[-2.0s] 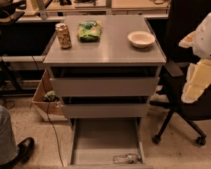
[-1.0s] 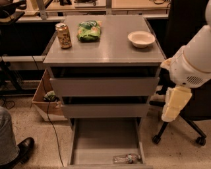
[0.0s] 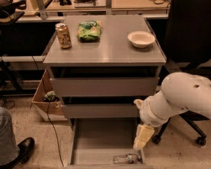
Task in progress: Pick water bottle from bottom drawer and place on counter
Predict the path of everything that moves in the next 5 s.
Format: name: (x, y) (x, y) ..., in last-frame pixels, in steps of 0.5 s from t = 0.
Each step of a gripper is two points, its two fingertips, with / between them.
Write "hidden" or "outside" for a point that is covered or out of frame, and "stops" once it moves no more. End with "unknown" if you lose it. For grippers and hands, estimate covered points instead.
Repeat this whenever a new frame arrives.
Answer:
robot gripper: (135, 101)/(136, 148) (127, 107)/(127, 151) (126, 108)/(125, 151) (119, 112)/(119, 151) (116, 114)/(118, 149) (116, 118)/(119, 151) (116, 120)/(120, 152) (116, 123)/(119, 154) (117, 127)/(121, 156) (119, 129)/(123, 157) (123, 132)/(127, 160)

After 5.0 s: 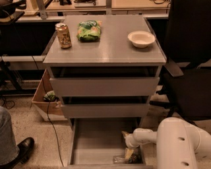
clear plastic water bottle: (127, 159) (127, 158) (127, 159) (127, 158) (127, 155) (126, 153) (125, 150) (126, 146) (128, 143) (131, 138) (133, 135)
robot gripper: (123, 132)/(127, 160) (124, 134)/(128, 161) (124, 137)/(128, 163) (123, 140)/(127, 163) (123, 147)/(125, 161) (122, 146)/(124, 157) (121, 144)/(122, 155) (122, 141)/(123, 152) (126, 137)/(125, 148) (128, 133)/(128, 144) (130, 129)/(130, 140)

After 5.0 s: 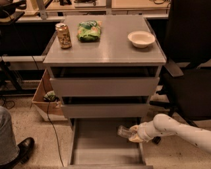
clear plastic water bottle: (133, 135) (134, 134) (138, 129) (142, 125) (144, 121) (146, 117) (149, 109) (152, 101) (155, 93) (153, 87) (149, 75)
robot gripper: (130, 129)/(130, 140) (132, 128)/(131, 139) (136, 123)/(135, 135) (140, 118)/(139, 130) (142, 114)/(141, 127) (144, 109)/(143, 123) (147, 101)/(146, 115) (150, 93)/(149, 107) (152, 85)/(152, 99) (150, 79)/(150, 94) (146, 67)/(146, 82)

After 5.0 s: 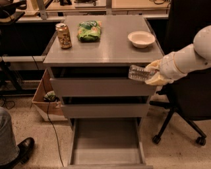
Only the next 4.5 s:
clear plastic water bottle: (149, 75) (139, 65) (129, 54) (119, 47) (111, 47) (106, 48) (105, 50) stops
robot gripper: (146, 67)/(146, 82) (136, 57)/(136, 71) (125, 46)/(126, 61) (115, 39)/(116, 54) (107, 39)/(109, 54) (102, 40)/(105, 55) (99, 42)/(102, 57) (102, 28)/(108, 64) (107, 26)/(114, 62) (123, 22)/(129, 58)

